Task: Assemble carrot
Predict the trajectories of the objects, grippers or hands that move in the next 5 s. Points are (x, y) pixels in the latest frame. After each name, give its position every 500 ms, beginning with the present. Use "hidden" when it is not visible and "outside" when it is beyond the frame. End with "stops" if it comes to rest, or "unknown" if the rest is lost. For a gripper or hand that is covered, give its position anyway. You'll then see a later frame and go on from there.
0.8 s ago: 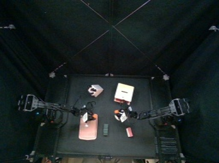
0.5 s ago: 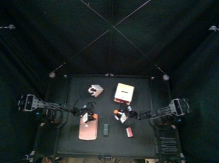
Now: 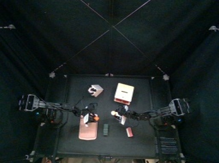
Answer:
orange carrot half with green top: (96, 118) (100, 120) (102, 118) (101, 115) (99, 113) (99, 110) (100, 109) (100, 112) (99, 114) (99, 117) (99, 117)
orange carrot tip half: (114, 113) (110, 111) (107, 109) (108, 103) (110, 97) (108, 101) (106, 105) (104, 106) (102, 109) (101, 112) (100, 112)
robot's left gripper: (93, 118) (95, 122) (99, 116) (98, 114) (95, 112) (95, 110) (96, 108) (96, 111) (96, 113) (96, 116) (96, 116)
robot's right gripper: (116, 115) (113, 111) (111, 110) (111, 105) (116, 95) (115, 98) (109, 106) (107, 108) (105, 111) (104, 112) (104, 113)

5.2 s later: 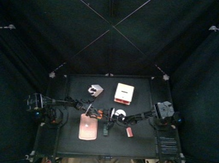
orange carrot tip half: (100, 112) (100, 112) (100, 112) (100, 113) (100, 113) (100, 114) (100, 114) (99, 115) (99, 115) (99, 116) (99, 117)
robot's right gripper: (103, 113) (103, 113) (103, 113) (103, 114) (103, 115) (103, 116) (103, 117) stops

